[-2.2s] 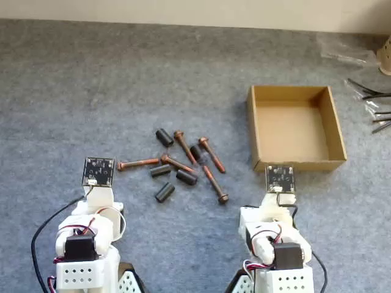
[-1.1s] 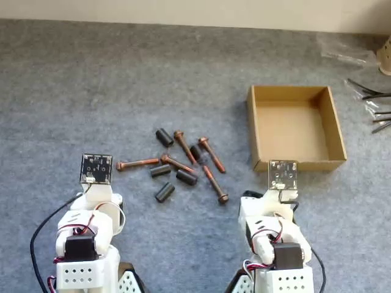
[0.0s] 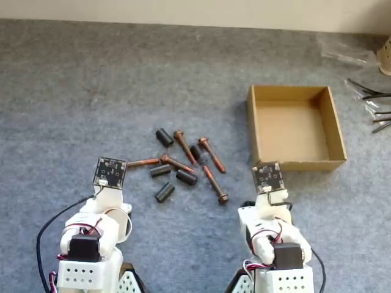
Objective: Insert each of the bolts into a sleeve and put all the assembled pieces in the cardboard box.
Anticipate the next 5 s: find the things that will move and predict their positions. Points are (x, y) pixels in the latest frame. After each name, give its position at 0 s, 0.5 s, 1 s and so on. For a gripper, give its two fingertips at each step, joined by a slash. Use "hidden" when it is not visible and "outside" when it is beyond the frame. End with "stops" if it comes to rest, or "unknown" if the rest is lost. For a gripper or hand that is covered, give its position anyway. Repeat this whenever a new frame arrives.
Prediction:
left gripper: (119, 206)/(114, 206) (108, 194)/(103, 193) (105, 179)/(100, 178) (111, 166)/(106, 165) (114, 168)/(110, 166) (116, 169)/(111, 168) (106, 173)/(101, 172) (99, 175)/(94, 174) stops
right gripper: (259, 204)/(264, 204) (269, 192)/(274, 192) (275, 180)/(280, 179) (272, 170)/(277, 169) (258, 170)/(263, 168) (238, 165)/(243, 162) (201, 166)/(207, 161) (185, 176)/(195, 166) (182, 178)/(195, 166) (181, 180)/(195, 167) (180, 182)/(195, 168)

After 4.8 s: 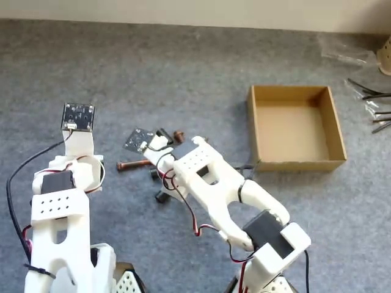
black sleeve: hidden hidden hidden hidden hidden hidden hidden hidden hidden (236, 162) (244, 165)
left gripper: (97, 175)/(92, 174) (97, 175)/(92, 174) (97, 175)/(92, 174) (97, 175)/(92, 175) (97, 175)/(92, 175) (97, 175)/(92, 175) (97, 176)/(92, 175) (97, 176)/(92, 175) (98, 176)/(93, 175) (102, 175)/(97, 174) (108, 173)/(105, 168)
right gripper: (180, 182)/(195, 168) (180, 182)/(195, 168) (177, 189)/(192, 173) (178, 188)/(191, 174) (181, 185)/(189, 175) (182, 184)/(190, 174) (190, 177)/(198, 167) (199, 170)/(206, 160) (211, 165)/(216, 155) (239, 168)/(236, 156) (247, 171)/(243, 159)

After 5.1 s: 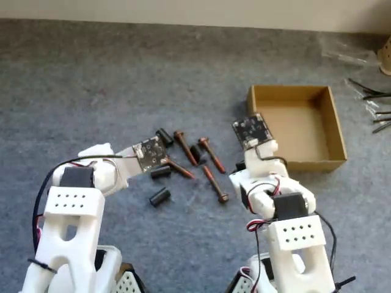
copper bolt: hidden (137, 164) (137, 164) (137, 164) (137, 163) (137, 160) (137, 159) (137, 159) (136, 157) (136, 153) (136, 153)
left gripper: (109, 172)/(107, 167) (119, 165)/(116, 152) (134, 165)/(127, 146) (140, 166)/(133, 147) (128, 174)/(126, 152) (128, 181)/(127, 155) (128, 176)/(127, 156) (128, 169)/(127, 155) (128, 164)/(126, 154) (126, 162)/(124, 152) (126, 161)/(124, 151)

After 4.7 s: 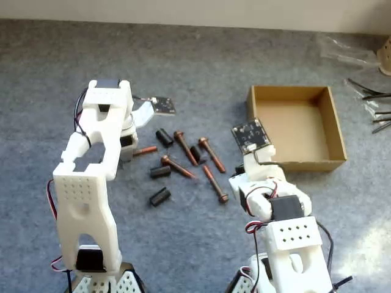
copper bolt: (136, 153) (136, 153) (133, 157) (130, 162) (133, 163) (137, 158) (133, 153) (134, 151) (135, 150) (134, 148) (133, 145)
left gripper: (126, 161)/(124, 151) (126, 161)/(124, 151) (122, 166)/(121, 155) (118, 170)/(117, 159) (121, 171)/(120, 160) (131, 167)/(126, 158) (136, 161)/(127, 158) (141, 158)/(131, 159) (144, 155)/(133, 158) (144, 151)/(134, 156) (144, 147)/(134, 154)

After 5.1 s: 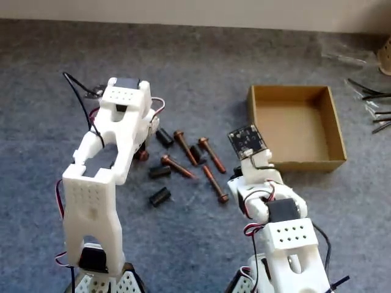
copper bolt: (133, 145) (134, 145) (140, 148) stops
black sleeve: (164, 137) (167, 136) (177, 126) (184, 118) (188, 112) stops
left gripper: (144, 146)/(134, 153) (152, 143)/(136, 152) (175, 130)/(141, 147) (181, 122)/(137, 136) (173, 127)/(126, 129) (142, 152)/(107, 128) (118, 167)/(105, 129) (124, 175)/(121, 134) (128, 173)/(125, 136) (131, 161)/(126, 136) (134, 168)/(134, 141)

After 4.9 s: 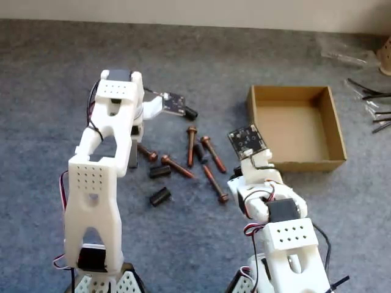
left gripper: (133, 167)/(131, 140) (141, 169)/(144, 143) (142, 166)/(144, 144) (143, 163)/(145, 146) (145, 160)/(146, 147) (148, 156)/(146, 145) (151, 152)/(147, 143) (151, 152)/(146, 143) (150, 151)/(146, 142) (150, 148)/(146, 139) (150, 145)/(146, 137)

